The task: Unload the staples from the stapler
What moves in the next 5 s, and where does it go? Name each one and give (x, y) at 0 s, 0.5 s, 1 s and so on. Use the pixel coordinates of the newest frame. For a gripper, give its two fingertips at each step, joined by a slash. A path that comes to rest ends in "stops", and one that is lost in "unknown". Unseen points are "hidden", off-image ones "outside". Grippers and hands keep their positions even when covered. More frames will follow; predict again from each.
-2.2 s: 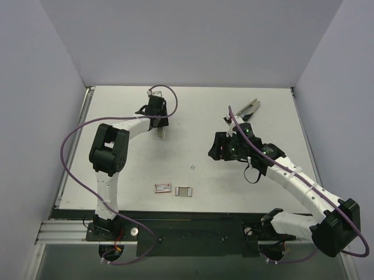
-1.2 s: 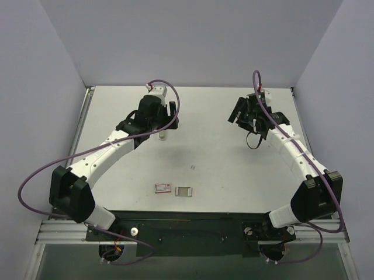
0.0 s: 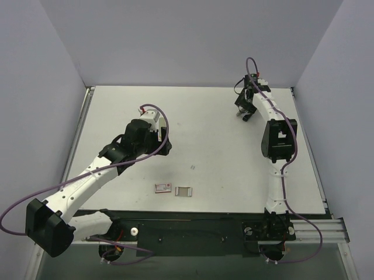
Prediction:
beige and black stapler: (247, 111) (247, 111) (246, 110) (238, 115) (220, 132) (209, 155) (211, 165) stops
robot's left gripper: (155, 143)/(171, 146) (155, 144)/(171, 146) (155, 144)/(171, 146) (155, 145)/(170, 147) (155, 144)/(171, 146) (154, 148)/(169, 151) (155, 153)/(170, 155) (161, 154)/(176, 157) (184, 144)/(194, 146) (211, 140)/(211, 140) (213, 147)/(213, 147)
robot's right gripper: (239, 107)/(247, 112) (238, 106)/(244, 109) (238, 110)/(241, 112) (236, 113)/(237, 113) (215, 139)/(217, 139) (211, 162)/(213, 162) (215, 172)/(218, 171) (215, 170)/(221, 169) (217, 184)/(218, 184) (211, 183)/(212, 184) (215, 181)/(216, 182)

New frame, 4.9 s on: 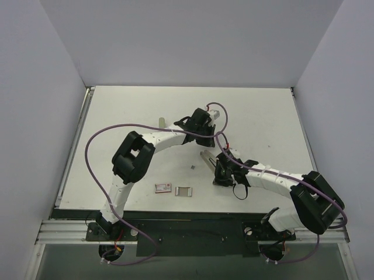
beige and black stapler: (211, 165) (214, 164) (220, 165) (221, 165) (220, 165) (221, 166) (222, 166) (223, 166) (224, 164) (221, 162) (219, 161)
robot's left gripper: (213, 146)/(213, 146) (206, 156)/(206, 156) (207, 171)/(207, 171) (208, 168)/(208, 168) (193, 166)/(202, 170) (188, 164)/(200, 170) (187, 163)/(200, 169) (186, 163)/(200, 169) (190, 160)/(203, 166) (198, 154)/(210, 158) (200, 154)/(210, 158)
robot's right gripper: (214, 182)/(215, 182) (225, 174)/(226, 174) (229, 163)/(230, 163) (231, 158)/(235, 160) (223, 160)/(227, 162) (223, 159)/(228, 162) (224, 163)/(227, 164) (225, 162)/(227, 163) (228, 160)/(230, 160) (227, 161)/(228, 161) (223, 156)/(224, 156)

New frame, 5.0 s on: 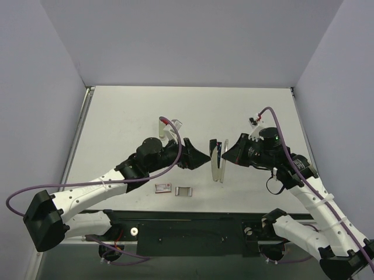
beige and black stapler: (219, 160) (211, 162) (206, 163) (201, 164) (202, 167) (202, 177) (197, 191) (194, 200) (193, 202) (193, 205) (196, 203)
robot's left gripper: (200, 154)/(210, 157) (198, 153)/(207, 155) (195, 148)/(201, 149) (195, 147)/(200, 147) (197, 149)/(199, 150) (201, 158)/(203, 160) (200, 173)/(200, 177) (199, 180)/(198, 185) (198, 182)/(197, 187) (198, 185)/(197, 190) (199, 181)/(198, 186)
robot's right gripper: (222, 156)/(224, 156) (215, 157)/(216, 157) (208, 157)/(209, 157) (203, 159)/(204, 159) (206, 162)/(208, 162) (215, 167)/(223, 162) (209, 175)/(215, 167) (202, 182)/(204, 175) (199, 188)/(200, 184) (208, 200)/(208, 197) (211, 197)/(212, 194)

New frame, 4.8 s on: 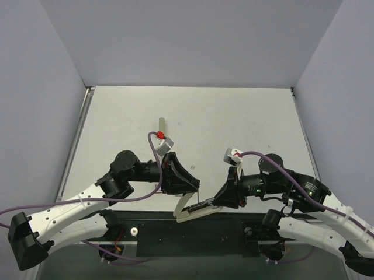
beige and black stapler: (196, 205) (196, 197) (196, 193) (194, 185) (193, 179) (193, 171) (194, 162) (197, 154) (195, 150) (190, 147) (186, 145)
robot's left gripper: (198, 182)/(198, 187) (199, 177)/(199, 182) (198, 174)/(199, 179) (196, 166)/(198, 170) (193, 161)/(197, 166) (192, 152)/(196, 156) (192, 138)/(197, 141) (195, 124)/(200, 127) (197, 116)/(203, 119) (194, 112)/(200, 115) (194, 110)/(200, 113)
robot's right gripper: (212, 202)/(213, 199) (211, 189)/(214, 183) (213, 170)/(214, 169) (202, 165)/(203, 165) (198, 163)/(199, 163) (197, 161)/(198, 161) (200, 157)/(201, 157) (197, 155)/(198, 155) (196, 153)/(197, 153) (188, 149)/(189, 150) (185, 148)/(186, 148)

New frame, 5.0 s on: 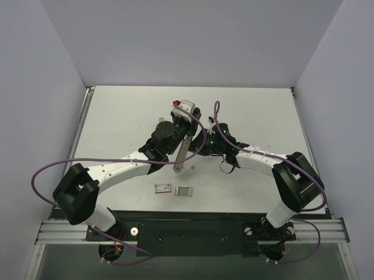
beige and black stapler: (186, 145) (187, 143) (191, 135) (183, 144) (183, 151) (183, 156) (184, 163) (186, 170) (189, 179) (189, 185) (191, 184)
robot's left gripper: (194, 110)/(200, 113) (192, 107)/(199, 110) (185, 106)/(191, 109) (174, 114)/(180, 117) (169, 123)/(174, 124) (167, 127)/(172, 127) (164, 138)/(168, 137) (171, 146)/(175, 147) (189, 160)/(190, 164) (193, 167)/(192, 172) (200, 167)/(199, 174)
robot's right gripper: (185, 148)/(186, 149) (186, 145)/(187, 145) (198, 141)/(199, 141) (218, 152)/(219, 152) (203, 179)/(203, 179) (200, 177)/(201, 177) (202, 163)/(203, 163) (207, 161)/(209, 161) (201, 178)/(202, 177) (197, 182)/(197, 181) (192, 186)/(192, 185)

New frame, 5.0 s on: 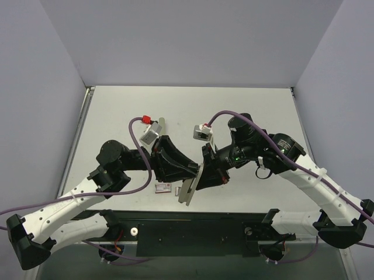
beige and black stapler: (191, 184) (196, 183) (204, 167) (194, 133) (185, 126) (177, 125) stops
robot's left gripper: (200, 168)/(199, 175) (204, 168)/(204, 175) (208, 151)/(211, 157) (194, 115)/(200, 118) (185, 109)/(191, 110) (176, 114)/(181, 115) (172, 112)/(186, 113) (167, 108)/(185, 110) (145, 136)/(163, 139) (131, 147)/(150, 151) (130, 151)/(149, 155)
robot's right gripper: (193, 187)/(193, 186) (198, 186)/(198, 185) (214, 165)/(214, 164) (220, 161)/(221, 161) (217, 164)/(218, 164) (215, 164)/(216, 164) (213, 165)/(218, 164) (203, 169)/(211, 167) (192, 172)/(200, 168) (179, 167)/(187, 162) (174, 166)/(181, 162)

